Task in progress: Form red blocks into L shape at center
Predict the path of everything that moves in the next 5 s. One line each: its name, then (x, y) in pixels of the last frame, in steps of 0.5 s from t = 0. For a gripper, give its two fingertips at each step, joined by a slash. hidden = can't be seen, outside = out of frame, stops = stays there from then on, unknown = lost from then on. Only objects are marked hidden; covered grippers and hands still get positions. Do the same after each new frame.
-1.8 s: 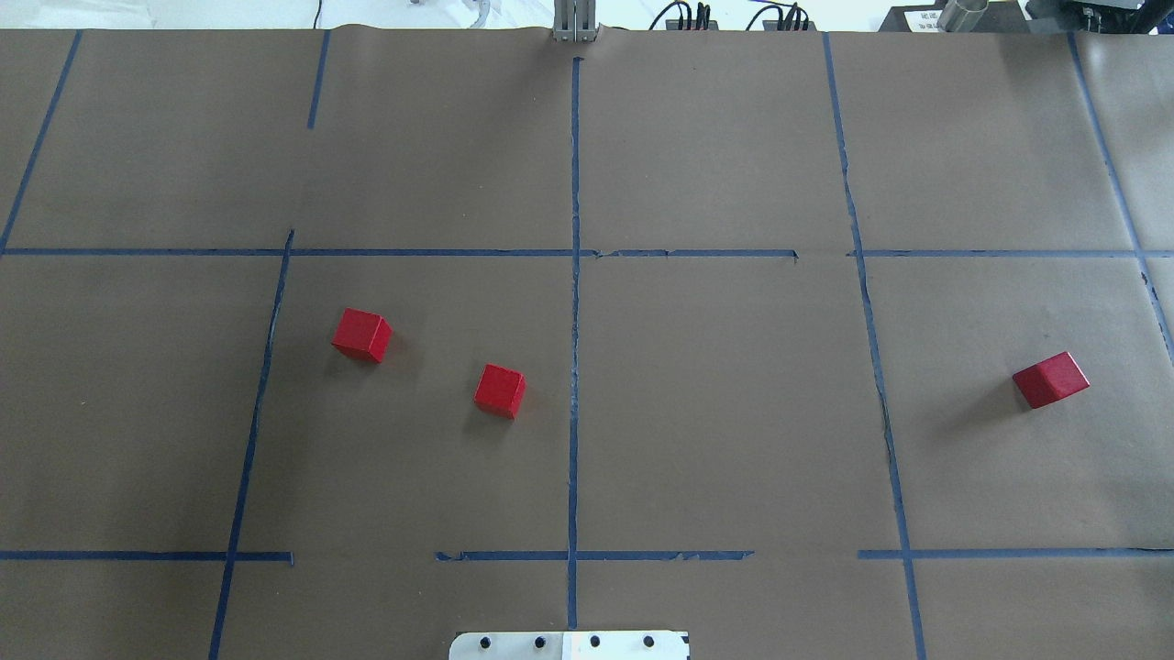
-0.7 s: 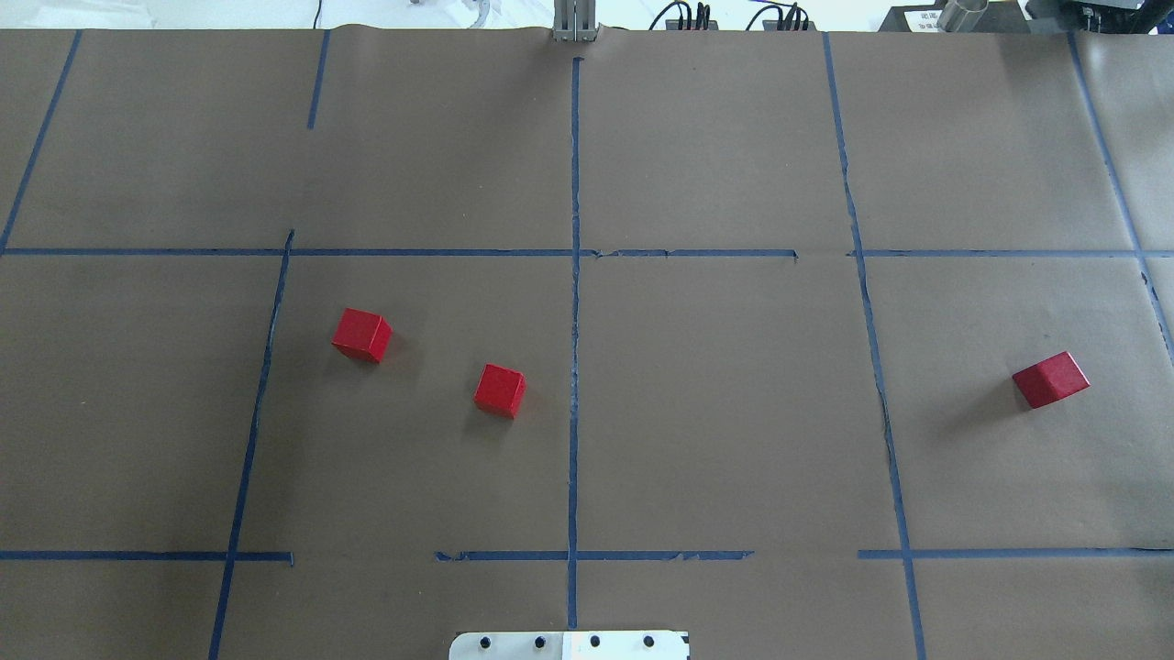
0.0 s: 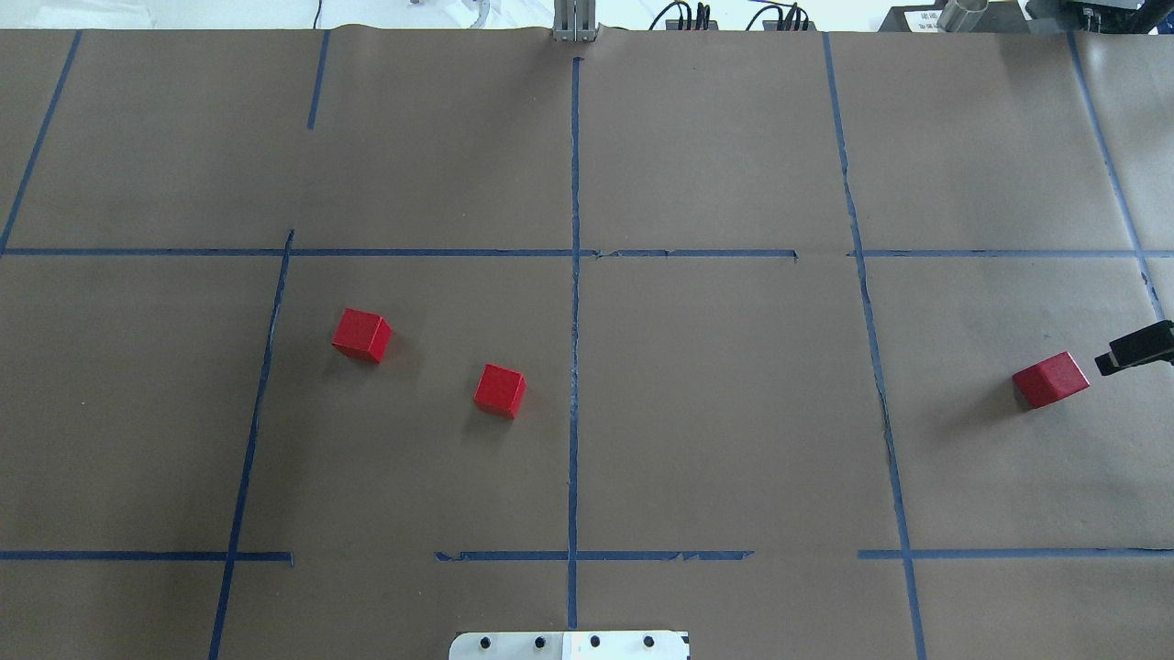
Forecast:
red block: (1049, 379) (1049, 379) (1049, 379) (1049, 379) (1021, 372) (903, 360) (719, 390) (617, 408) (562, 418) (567, 427) (572, 431)
robot's right gripper: (1102, 367)/(1166, 358) (1046, 387)/(1110, 376) (1042, 396)/(1102, 375) (1035, 393)/(1093, 372) (1022, 383)/(1058, 370) (890, 359)/(925, 354) (690, 378)/(729, 379) (566, 401)/(608, 407) (541, 413)/(582, 421) (549, 421)/(590, 429) (554, 427)/(594, 433)

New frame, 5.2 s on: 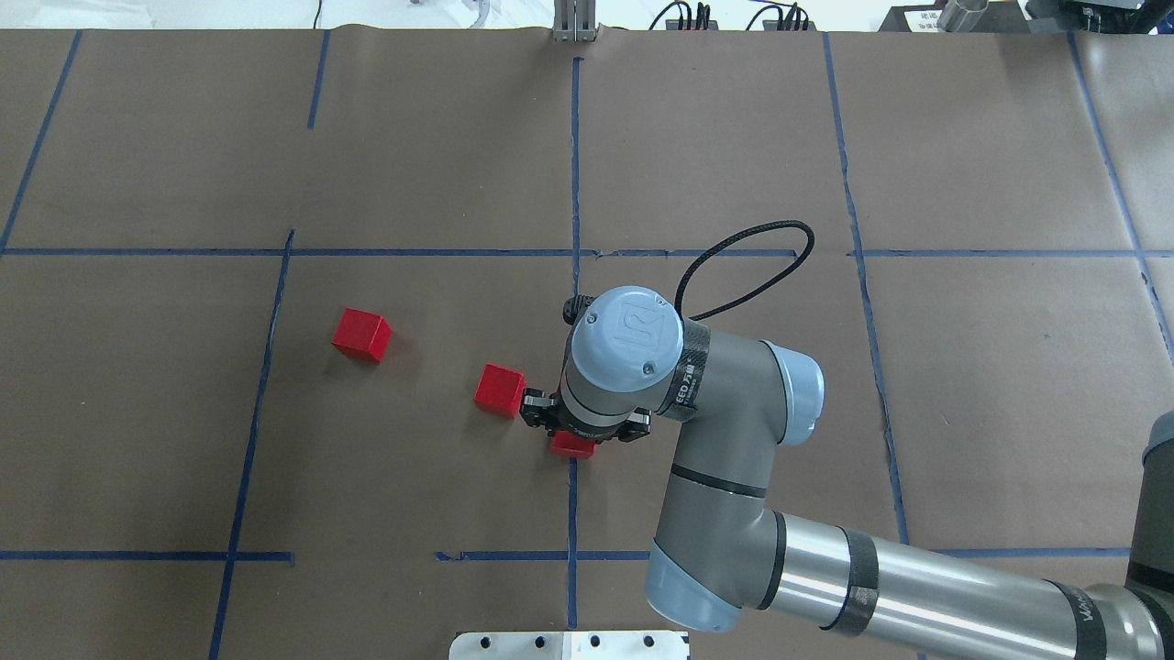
red block: (499, 391) (499, 391) (499, 391) (499, 391) (499, 391) (499, 391) (499, 391) (499, 391) (500, 389) (507, 379) (522, 350)
robot's left gripper: outside outside outside (159, 257)/(208, 279) (376, 342)/(437, 367) (447, 397)/(513, 419) (466, 402)/(532, 422) (469, 394)/(534, 413) (476, 387)/(527, 401) (490, 369)/(527, 380) (515, 340)/(554, 344)
robot's right gripper: (550, 427)/(599, 435) (539, 414)/(610, 426) (594, 403)/(670, 416) (639, 413)/(716, 425) (667, 416)/(743, 429) (685, 417)/(761, 430) (691, 419)/(767, 432) (690, 421)/(766, 434) (690, 421)/(765, 434) (686, 420)/(762, 433) (707, 410)/(784, 425)

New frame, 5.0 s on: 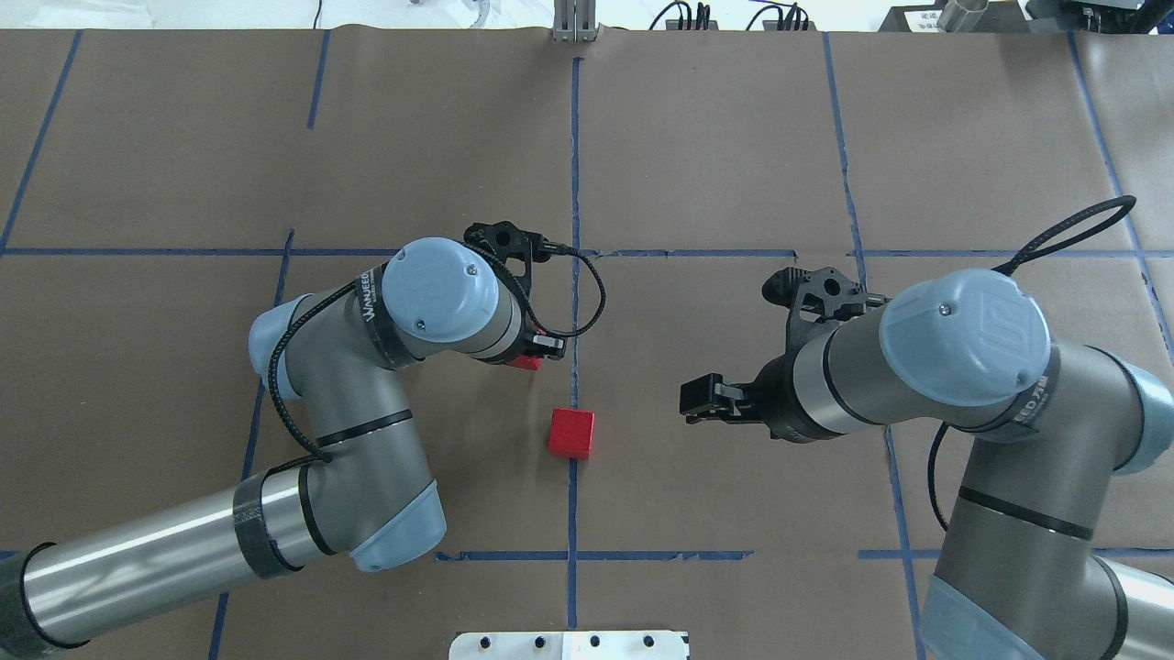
red block: (523, 348) (559, 354) (567, 368) (568, 375) (571, 384) stops
robot's left gripper: (517, 340)/(556, 344) (542, 351)/(582, 351) (550, 366)/(589, 364) (550, 373)/(590, 371) (555, 385)/(595, 384) (557, 388)/(597, 387) (557, 391)/(597, 390) (556, 395)/(597, 394) (545, 395)/(614, 394) (490, 352)/(562, 354) (378, 313)/(445, 325)
robot's right gripper: (711, 409)/(788, 424) (741, 403)/(818, 419) (743, 402)/(820, 419) (744, 402)/(821, 419) (747, 403)/(823, 420) (746, 403)/(823, 420) (746, 403)/(823, 420) (746, 403)/(822, 420) (746, 404)/(823, 421) (757, 406)/(835, 424) (760, 409)/(837, 427)

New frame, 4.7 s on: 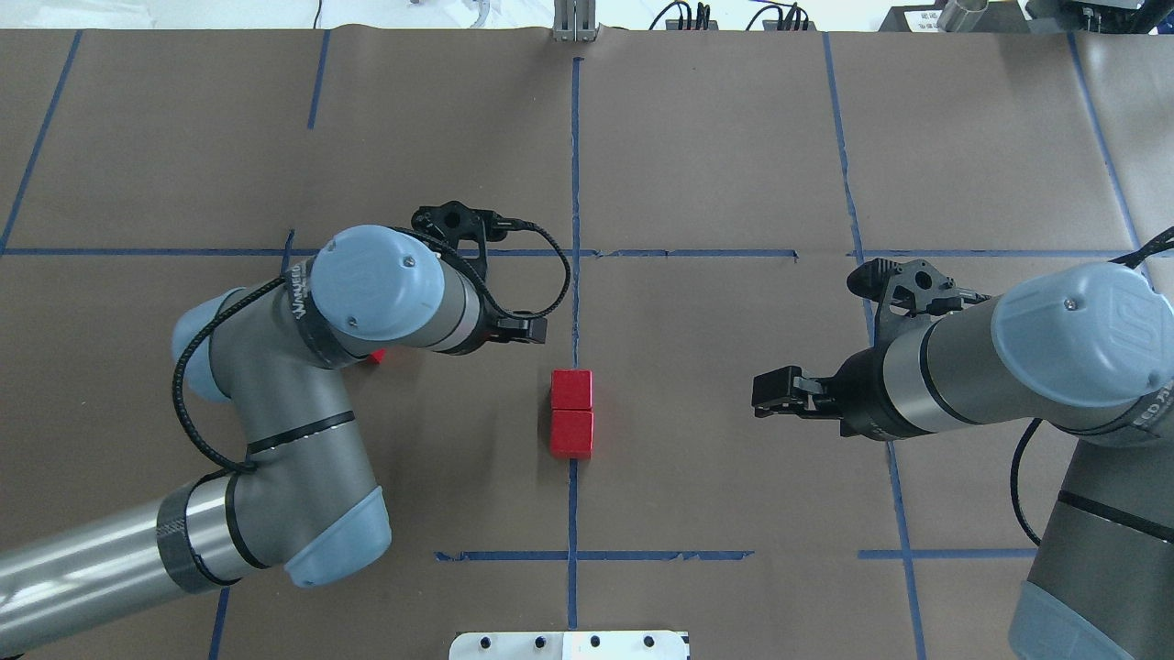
red block: (361, 335) (361, 335) (361, 335) (361, 335) (361, 335) (379, 330) (412, 329) (451, 345) (470, 365) (492, 376) (505, 380)
robot's left gripper: (444, 323)/(515, 330) (356, 325)/(423, 337) (329, 332)/(395, 343) (321, 325)/(386, 335) (327, 326)/(387, 335) (357, 322)/(395, 327) (395, 324)/(434, 311) (432, 356)/(460, 324) (454, 388)/(469, 348) (480, 391)/(489, 350) (498, 400)/(503, 358)

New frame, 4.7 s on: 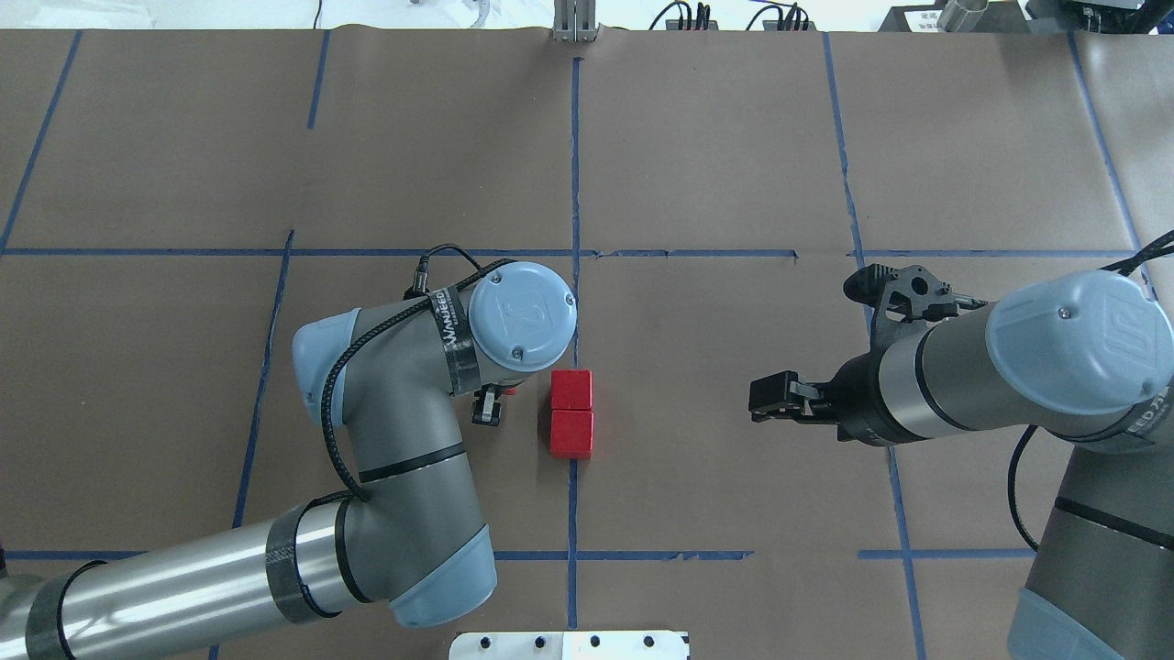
red block: (501, 378) (508, 382) (516, 386) stops
robot's left gripper: (487, 391)/(494, 349) (503, 412)/(509, 370) (507, 422)/(513, 381) (514, 419)/(518, 378) (514, 418)/(517, 377) (519, 414)/(521, 373) (522, 413)/(523, 372) (524, 412)/(525, 372) (530, 423)/(532, 356) (532, 424)/(536, 353) (484, 427)/(509, 355)
robot's right gripper: (757, 412)/(835, 429) (758, 412)/(836, 430) (759, 412)/(837, 429) (761, 412)/(839, 430) (762, 412)/(839, 430) (762, 412)/(840, 430) (762, 412)/(840, 430) (762, 412)/(840, 430) (761, 413)/(839, 430) (761, 411)/(839, 429) (786, 383)/(863, 404)

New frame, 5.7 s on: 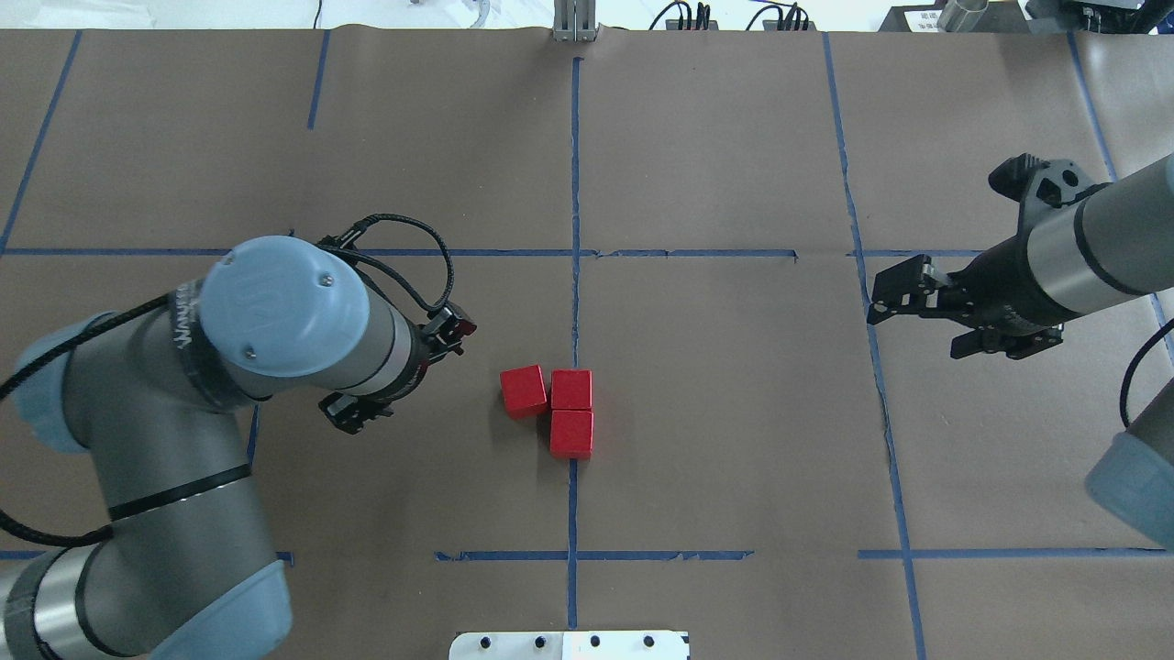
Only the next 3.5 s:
robot's left gripper: (395, 404)/(457, 347) (294, 351)/(378, 324) (92, 257)/(180, 258) outside outside outside outside outside
robot's right gripper: (873, 318)/(948, 349) (992, 291)/(1068, 312) (1128, 274)/outside outside outside outside stops

